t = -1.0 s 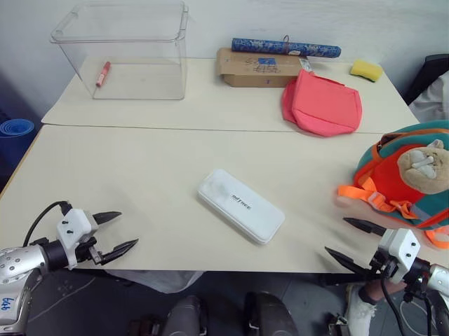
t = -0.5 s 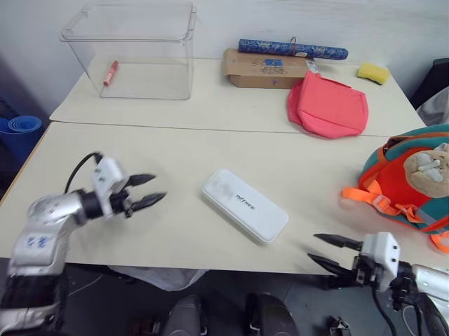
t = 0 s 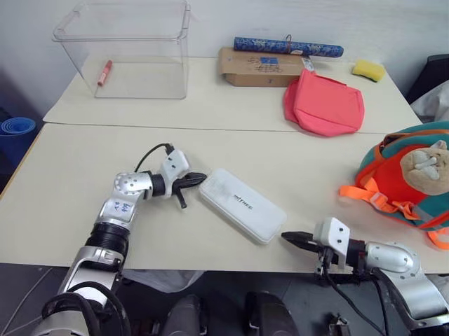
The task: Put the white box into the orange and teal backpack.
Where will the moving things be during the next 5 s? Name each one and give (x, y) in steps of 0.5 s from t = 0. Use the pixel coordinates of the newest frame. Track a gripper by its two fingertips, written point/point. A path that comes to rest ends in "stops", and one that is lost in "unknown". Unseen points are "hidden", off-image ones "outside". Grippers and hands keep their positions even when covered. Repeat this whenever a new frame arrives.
white box: (243, 207) (247, 208) (253, 209) (258, 211) (252, 208) (244, 206) (259, 222) (246, 215) (217, 203) (170, 166) (253, 148)
orange and teal backpack: (415, 178) (415, 178) (415, 178) (415, 178) (415, 178) (415, 178) (415, 178) (408, 167) (374, 158) (347, 188) (355, 189)
beige plush keychain: (428, 170) (428, 170) (428, 170) (428, 170) (428, 170) (428, 170) (428, 170) (411, 141) (319, 131) (300, 176) (326, 187)
left gripper: (207, 176)/(206, 178) (212, 185)/(211, 186) (214, 195)/(215, 195) (216, 205)/(218, 203) (222, 209)/(225, 203) (227, 211)/(230, 205) (235, 221)/(238, 228) (226, 216)/(228, 220) (201, 204)/(203, 209) (156, 173)/(160, 177) (230, 149)/(232, 160)
right gripper: (281, 234)/(281, 236) (287, 223)/(287, 225) (293, 215)/(293, 217) (300, 207)/(300, 209) (318, 211)/(313, 218) (340, 218)/(329, 231) (434, 251)/(436, 260) (387, 188)/(385, 183) (295, 176)/(291, 171) (321, 230)/(317, 233) (344, 228)/(341, 230)

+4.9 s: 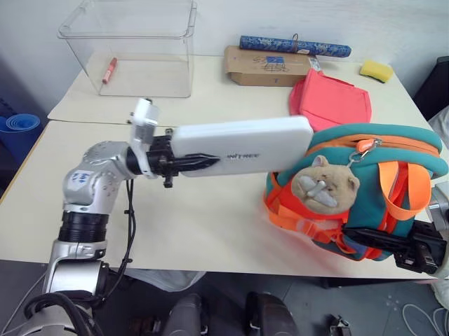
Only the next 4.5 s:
white box: (242, 146) (295, 156) (344, 168) (335, 165) hidden hidden hidden hidden hidden hidden
orange and teal backpack: (354, 189) (358, 188) (358, 186) (351, 180) (354, 177) (354, 177) (351, 175) (355, 181) (353, 177) (353, 176)
beige plush keychain: (325, 187) (330, 186) (336, 186) (321, 184) (317, 176) (313, 168) (257, 136) (256, 187) (242, 184) (252, 190)
left gripper: (218, 149)/(220, 159) (279, 150)/(278, 165) (333, 160)/(330, 176) (286, 134)/(286, 167) (301, 149)/(298, 195) (305, 154)/(307, 181) (255, 127)/(255, 142) (253, 177)/(253, 191) (223, 177)/(224, 201) (162, 204)/(168, 236)
right gripper: (345, 228)/(342, 231) (341, 225)/(337, 228) (338, 223)/(334, 225) (328, 213)/(324, 216) (327, 208)/(322, 210) (326, 209)/(321, 212) (335, 211)/(331, 214) (351, 205)/(347, 209) (358, 205)/(350, 214) (404, 223)/(382, 253)

